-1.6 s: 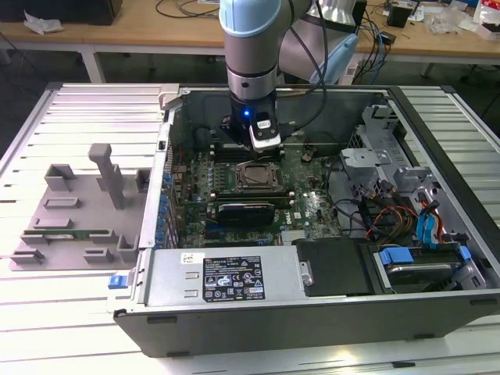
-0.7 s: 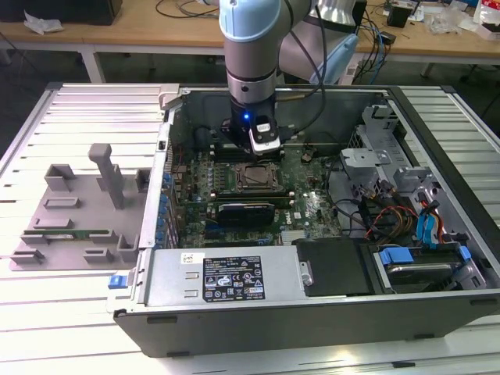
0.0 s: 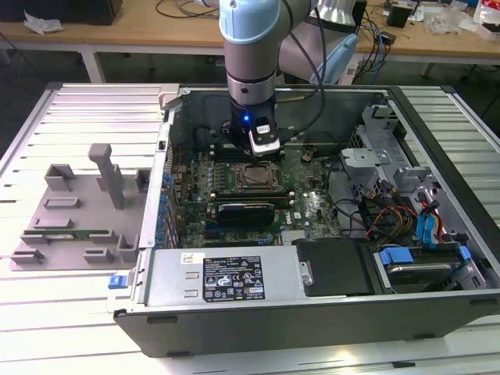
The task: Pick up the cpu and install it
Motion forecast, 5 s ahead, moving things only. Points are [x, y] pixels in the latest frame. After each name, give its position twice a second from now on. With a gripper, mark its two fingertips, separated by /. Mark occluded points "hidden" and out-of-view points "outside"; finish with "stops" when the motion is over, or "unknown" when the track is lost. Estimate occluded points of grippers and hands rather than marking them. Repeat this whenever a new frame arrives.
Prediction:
gripper: [255, 162]/[255, 162] [255, 161]/[255, 161] [255, 158]/[255, 158] [255, 157]/[255, 157] [255, 155]/[255, 155] [256, 152]/[255, 152] [256, 149]/[256, 149] [256, 151]/[256, 151] [256, 154]/[256, 154] [258, 156]/[258, 156] [259, 159]/[258, 159]

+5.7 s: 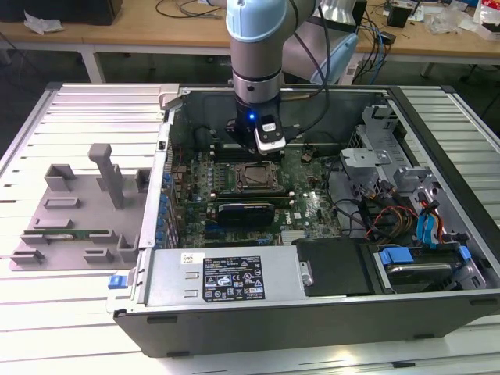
gripper: [259, 161]/[259, 161] [260, 160]/[259, 160] [259, 158]/[259, 158] [259, 158]/[259, 158] [260, 160]/[259, 160] [260, 163]/[259, 162] [260, 162]/[260, 162] [260, 158]/[260, 158] [261, 151]/[261, 151] stops

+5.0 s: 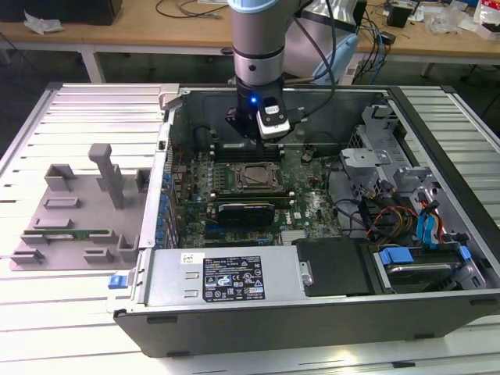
gripper: [262, 153]/[261, 153] [262, 156]/[262, 155] [260, 162]/[260, 162] stops

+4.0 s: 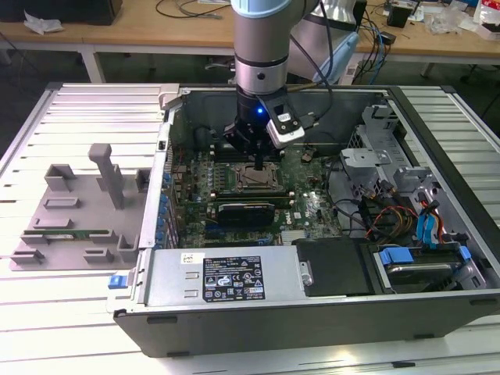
gripper: [259, 169]/[259, 169] [260, 168]/[259, 168] [260, 165]/[260, 165] [260, 165]/[260, 165] [260, 165]/[260, 165] [260, 165]/[260, 165] [261, 172]/[261, 172] [262, 179]/[262, 179] [263, 185]/[263, 185] stops

